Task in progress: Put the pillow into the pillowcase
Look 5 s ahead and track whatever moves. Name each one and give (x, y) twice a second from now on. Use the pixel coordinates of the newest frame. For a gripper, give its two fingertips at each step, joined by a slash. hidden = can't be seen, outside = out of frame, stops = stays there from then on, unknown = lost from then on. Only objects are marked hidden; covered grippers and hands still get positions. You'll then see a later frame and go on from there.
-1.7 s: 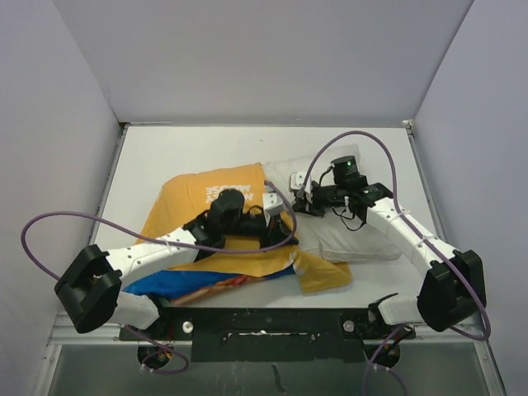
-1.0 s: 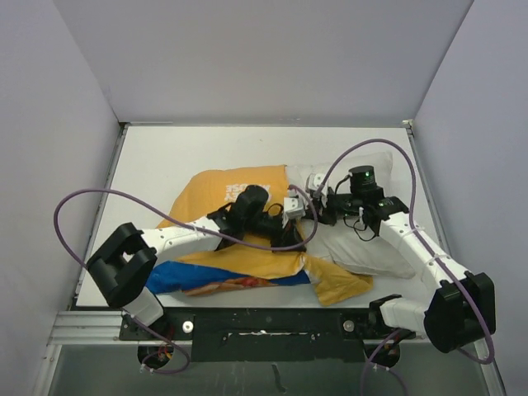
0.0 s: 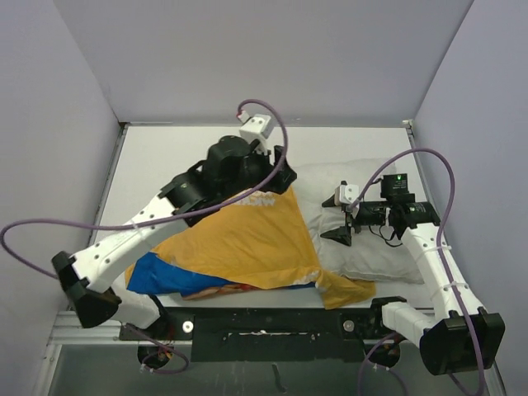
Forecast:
white pillow: (318, 221) (318, 221) (311, 222) (300, 224) (290, 226) (285, 223) (283, 218) (283, 216) (284, 216) (283, 218) (271, 227)
orange and blue pillowcase: (238, 235) (238, 235) (232, 234) (224, 233) (215, 231) (216, 228) (219, 223) (222, 217) (223, 210) (224, 204) (223, 209)
robot's left gripper: (275, 169)/(295, 175) (286, 183)/(288, 183) (298, 176)/(300, 176) (346, 122)/(347, 122) (283, 183)/(294, 188) (266, 178)/(281, 184) (274, 184)/(275, 185) (316, 147)/(317, 148) (305, 232)/(305, 233) (298, 244)/(298, 245) (249, 220)/(259, 231)
robot's right gripper: (321, 234)/(322, 206) (321, 234)/(324, 206) (328, 208)/(328, 194) (280, 180)/(281, 178) (305, 234)/(301, 201) (313, 208)/(319, 177) (303, 203)/(303, 202) (296, 167)/(297, 165) (340, 231)/(342, 202) (329, 211)/(330, 195) (311, 236)/(311, 234)

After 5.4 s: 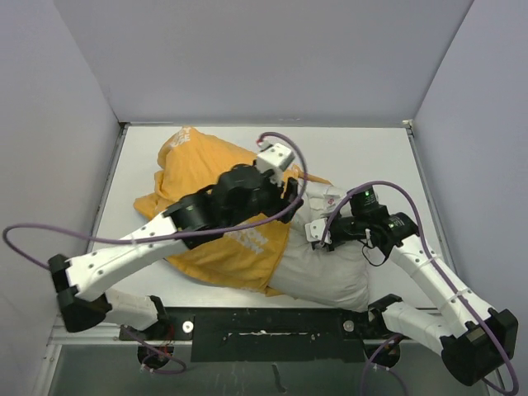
white pillow: (271, 227) (271, 227) (275, 224) (270, 207) (262, 218) (260, 221) (258, 221) (253, 206) (241, 203) stops
orange and blue pillowcase: (223, 209) (223, 209) (224, 210) (214, 192) (212, 190) (210, 190) (210, 190) (202, 184) (198, 180) stops
robot's left gripper: (283, 189)/(301, 199) (285, 182)/(291, 186) (301, 179)/(303, 179) (341, 125)/(342, 126) (280, 184)/(289, 192) (275, 231)/(276, 232) (272, 233)/(273, 235) (262, 186)/(266, 190) (238, 216)/(248, 228) (261, 183)/(281, 199) (253, 172)/(265, 182)
robot's right gripper: (308, 237)/(308, 234) (308, 238)/(308, 235) (314, 227)/(314, 224) (313, 152)/(314, 149) (306, 235)/(305, 228) (328, 227)/(327, 191) (310, 221)/(312, 213) (303, 150)/(303, 146) (294, 234)/(293, 231) stops

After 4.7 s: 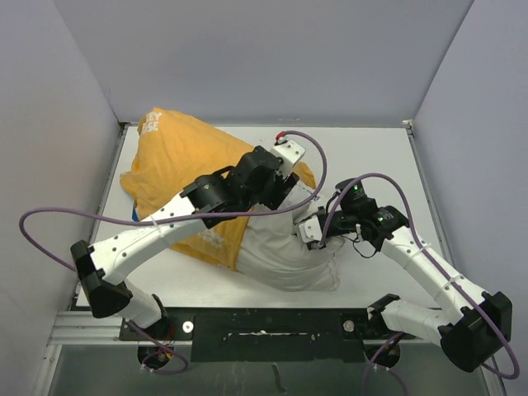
white pillow: (241, 205) (241, 205) (241, 205) (241, 205) (242, 204) (241, 203) (238, 200) (234, 193) (231, 185) (226, 187) (224, 194)
orange and blue pillowcase: (198, 184) (198, 184) (198, 184) (198, 184) (197, 185) (198, 191) (196, 196) (189, 189) (181, 181) (174, 180) (172, 182)
robot's left gripper: (262, 175)/(280, 189) (247, 169)/(261, 181) (257, 162)/(272, 175) (265, 154)/(279, 166) (269, 168)/(271, 169) (282, 157)/(283, 158) (293, 161)/(295, 161) (286, 157)/(287, 157) (314, 158)/(315, 158) (344, 151)/(345, 152) (260, 170)/(277, 180)
robot's right gripper: (291, 234)/(290, 231) (291, 235)/(290, 231) (291, 231)/(291, 228) (291, 234)/(290, 230) (291, 234)/(290, 231) (303, 205)/(303, 201) (288, 215)/(288, 208) (336, 209)/(338, 173) (291, 198)/(291, 196) (288, 186)/(289, 183) (291, 211)/(291, 200)

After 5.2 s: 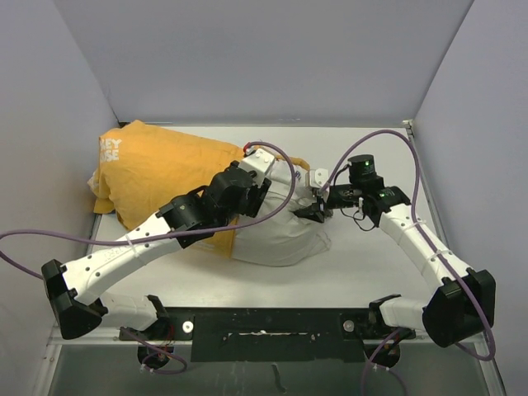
white pillow: (223, 196) (223, 196) (223, 196) (223, 195) (223, 194) (223, 193) (224, 193) (225, 192) (227, 188) (230, 184) (235, 180)
orange and blue pillowcase: (171, 183) (171, 183) (171, 183) (172, 183) (172, 181) (173, 181) (177, 181) (180, 181) (181, 175) (185, 171) (189, 168)
robot's left gripper: (245, 186)/(259, 194) (236, 185)/(251, 193) (225, 177)/(240, 183) (232, 177)/(251, 185) (233, 175)/(242, 179) (241, 173)/(243, 174) (261, 168)/(262, 168) (276, 168)/(277, 168) (284, 167)/(285, 167) (268, 177)/(269, 177) (273, 170)/(274, 171)
robot's right gripper: (294, 214)/(294, 200) (295, 214)/(295, 200) (299, 216)/(298, 199) (304, 215)/(303, 194) (297, 210)/(294, 176) (274, 197)/(274, 195) (256, 184)/(256, 182) (253, 194)/(254, 192) (256, 189)/(258, 187) (281, 188)/(284, 170) (281, 227)/(276, 193)

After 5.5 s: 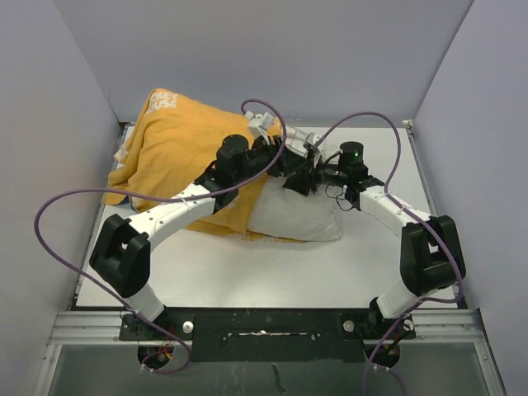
white pillow: (239, 175) (247, 167) (251, 155) (252, 148) (252, 148) (236, 156) (222, 181) (234, 187) (237, 191) (251, 204) (251, 206)
orange and blue pillowcase: (194, 165) (196, 155) (200, 149) (201, 147) (201, 147) (185, 162) (172, 210) (171, 219) (181, 223) (191, 203) (190, 200)
robot's left gripper: (298, 157)/(306, 159) (261, 177)/(279, 186) (229, 240)/(253, 242) (247, 219)/(266, 216) (271, 205)/(272, 205) (276, 204)/(277, 204) (296, 219)/(296, 219) (283, 234)/(294, 244) (212, 173)/(234, 174) (267, 169)/(270, 169) (247, 160)/(267, 171)
robot's right gripper: (284, 184)/(287, 177) (306, 185)/(313, 159) (300, 211)/(306, 181) (301, 206)/(311, 177) (301, 192)/(312, 162) (270, 162)/(270, 160) (257, 189)/(258, 186) (310, 174)/(316, 146) (281, 173)/(285, 167) (311, 206)/(312, 201) (325, 200)/(330, 170)

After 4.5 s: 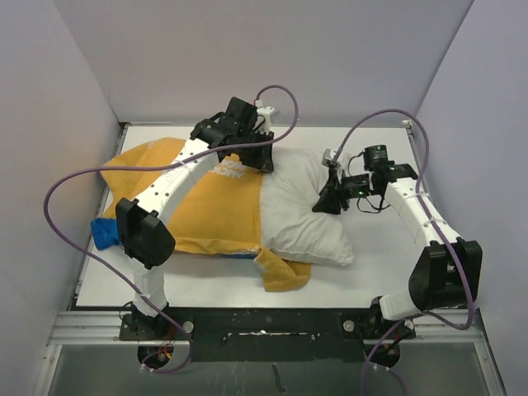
white pillow: (252, 205) (251, 207) (250, 207) (250, 199) (260, 204) (267, 210) (267, 208) (321, 148) (281, 207) (279, 210) (279, 210)
orange and blue pillowcase: (191, 202) (189, 200) (188, 198) (192, 195) (211, 197) (214, 201) (213, 201) (254, 171) (240, 185) stops
robot's left gripper: (269, 168)/(272, 169) (246, 159)/(267, 170) (244, 172)/(256, 179) (261, 174)/(262, 175) (296, 173)/(297, 173) (292, 201)/(293, 202) (290, 191)/(291, 191) (303, 126)/(304, 127) (302, 253)/(304, 258) (275, 188)/(291, 206) (296, 191)/(312, 205)
robot's right gripper: (313, 208)/(314, 202) (322, 200)/(326, 169) (284, 202)/(288, 174) (281, 189)/(282, 186) (284, 188)/(286, 184) (344, 188)/(352, 157) (308, 191)/(308, 190) (320, 106)/(321, 103) (320, 239)/(319, 237) stops

